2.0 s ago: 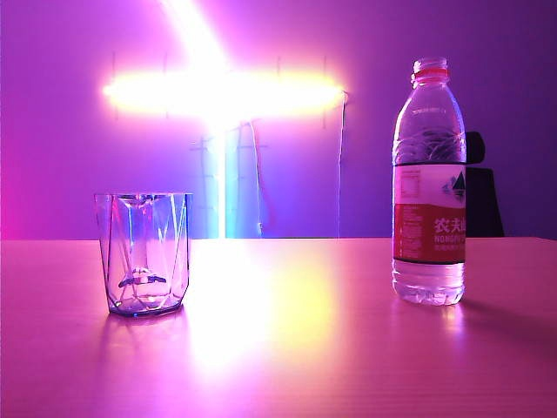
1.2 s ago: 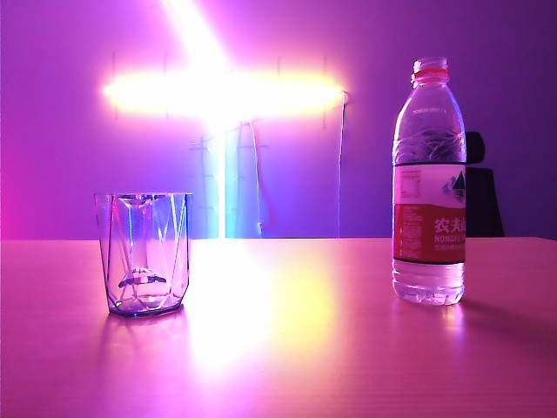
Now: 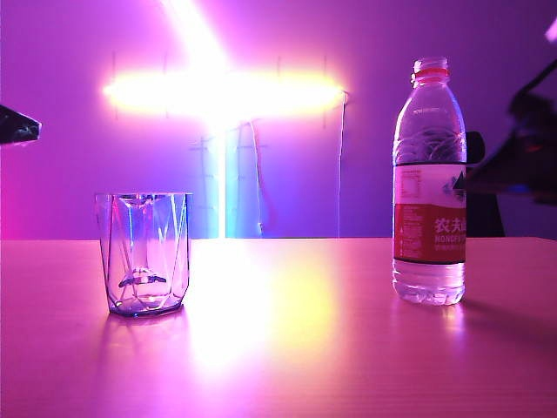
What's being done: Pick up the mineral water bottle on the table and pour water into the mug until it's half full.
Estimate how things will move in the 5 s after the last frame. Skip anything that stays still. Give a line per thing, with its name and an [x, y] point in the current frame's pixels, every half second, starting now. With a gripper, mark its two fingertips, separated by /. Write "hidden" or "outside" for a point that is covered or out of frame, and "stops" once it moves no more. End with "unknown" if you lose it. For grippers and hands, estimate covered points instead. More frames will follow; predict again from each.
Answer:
clear water bottle with red label: [429, 183] [429, 183] [430, 183] [432, 183] [432, 183] [423, 179] [349, 146] [285, 138] [259, 154] [263, 158] [269, 157]
robot's left gripper: [38, 135]/[38, 135] [38, 135]/[38, 135] [38, 134]/[38, 134] [38, 134]/[38, 134] [28, 139]/[28, 139] [11, 146]/[11, 146] outside stops
robot's right gripper: [488, 171]/outside [417, 212]/[483, 221] [394, 207]/[455, 216] [399, 206]/[443, 213] [398, 206]/[438, 212] [394, 202]/[426, 208] [335, 156]/[363, 161] [262, 170]/[283, 157] [252, 188]/[266, 162] [265, 195]/[273, 164] [281, 190]/[282, 157]

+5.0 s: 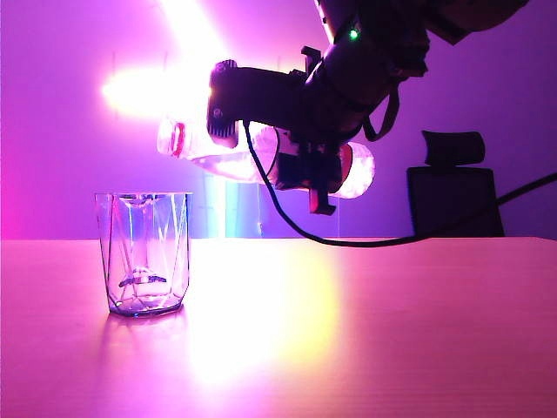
clear water bottle with red label: [269, 157] [277, 158] [283, 158] [284, 157] [287, 156] [287, 156] [285, 154] [275, 144] [292, 92] [359, 159] [400, 186]
robot's right gripper: [281, 190]/[281, 157] [291, 188]/[289, 154] [298, 188]/[293, 154] [299, 186]/[294, 152] [302, 185]/[296, 151] [303, 184]/[297, 150] [301, 184]/[296, 150] [276, 183]/[283, 151] [267, 117]/[300, 118] [324, 169]/[356, 176] [387, 201]/[417, 208]

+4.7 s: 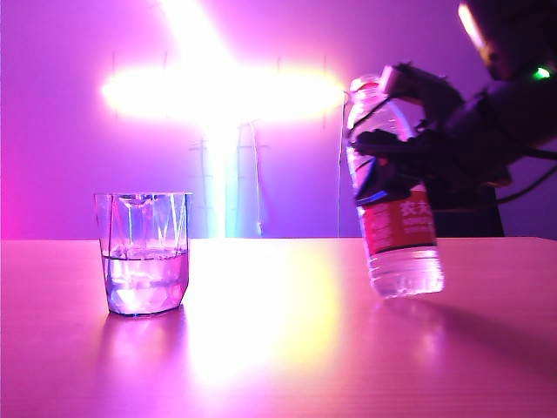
clear water bottle with red label: [392, 187] [405, 185] [416, 183] [426, 183] [432, 182] stops
robot's right gripper: [358, 203]/[391, 209] [381, 201]/[424, 210] [374, 201]/[430, 216] [399, 178]/[458, 200] [413, 172]/[477, 199] [435, 158]/[503, 188] [520, 63]/outside outside outside outside outside

